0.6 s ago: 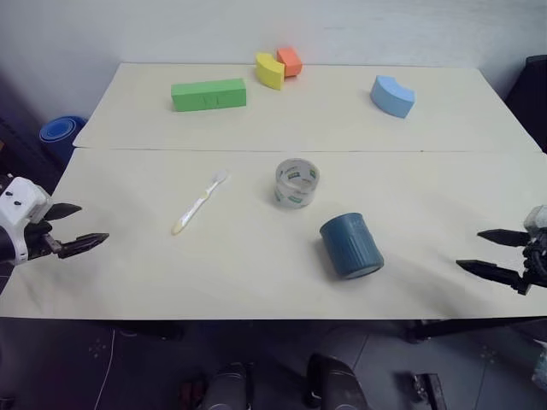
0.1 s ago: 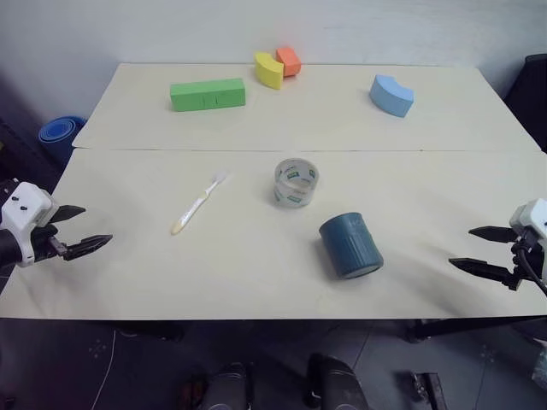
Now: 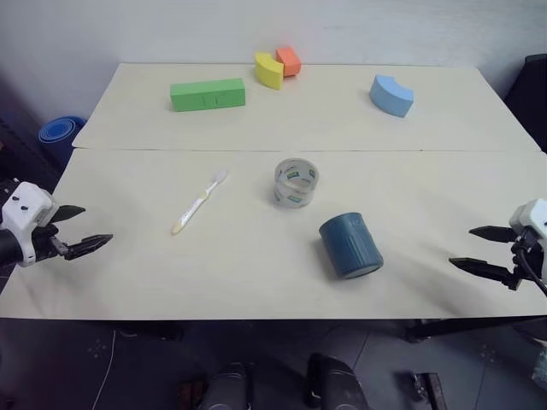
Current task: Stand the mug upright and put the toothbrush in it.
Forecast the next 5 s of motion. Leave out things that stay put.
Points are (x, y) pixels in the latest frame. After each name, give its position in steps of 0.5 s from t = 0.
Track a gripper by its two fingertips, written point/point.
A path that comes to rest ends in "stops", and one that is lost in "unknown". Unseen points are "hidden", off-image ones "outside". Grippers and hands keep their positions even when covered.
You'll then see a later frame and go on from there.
clear tape roll: (297, 183) (294, 182) (292, 181) (290, 180) (290, 180) (295, 161) (427, 182) (538, 233) (535, 238) (531, 242) (529, 244)
white and yellow toothbrush: (199, 202) (196, 202) (194, 202) (190, 203) (185, 204) (185, 204) (194, 202) (197, 201) (200, 200) stops
left gripper: (86, 209)/(113, 236) (135, 200)/(152, 233) (183, 192)/(191, 231) (222, 184)/(222, 228) (222, 181)/(224, 225) (230, 178)/(233, 221) (269, 180)/(266, 228) (296, 184)/(287, 235) (291, 184)/(283, 236) (287, 184)/(280, 236) (285, 183)/(278, 236)
right gripper: (468, 231)/(448, 260) (410, 208)/(395, 236) (352, 185)/(343, 212) (303, 170)/(299, 194) (291, 185)/(289, 197) (294, 171)/(291, 179) (426, 190)/(422, 197) (526, 237)/(523, 244) (463, 238)/(459, 244) (400, 239)/(394, 244) (370, 241)/(365, 246)

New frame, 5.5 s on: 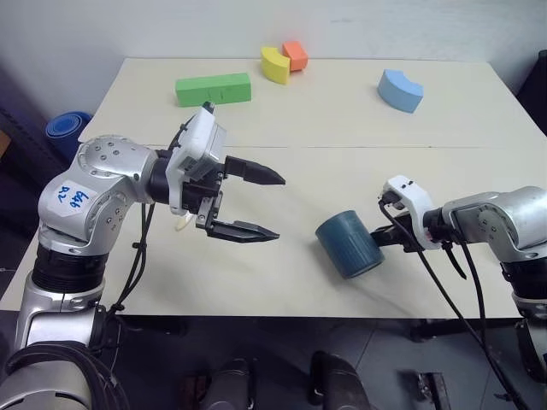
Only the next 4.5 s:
clear tape roll: hidden hidden hidden (515, 233) (515, 233) (515, 233) hidden (523, 248) (528, 250) (535, 255)
dark blue mug: (350, 244) (337, 231) (322, 211) (310, 196) (310, 198) (316, 200) (325, 202) (324, 202) (328, 202) (332, 202)
white and yellow toothbrush: (203, 198) (199, 199) (195, 201) (190, 202) (189, 202) (196, 201) (204, 198) (203, 199) (216, 181) (242, 139)
left gripper: (285, 182)/(280, 236) (272, 174)/(271, 225) (255, 164)/(260, 212) (232, 159)/(243, 203) (189, 176)/(204, 215) (126, 186)/(148, 218) (124, 178)/(150, 201) (196, 174)/(213, 190) (220, 166)/(231, 176) (245, 129)/(253, 132)
right gripper: (367, 236)/(364, 241) (358, 219)/(355, 223) (347, 198)/(344, 202) (349, 185)/(342, 191) (399, 199)/(377, 222) (412, 209)/(398, 248) (412, 213)/(410, 261) (426, 211)/(419, 262) (435, 204)/(422, 255) (449, 188)/(429, 235)

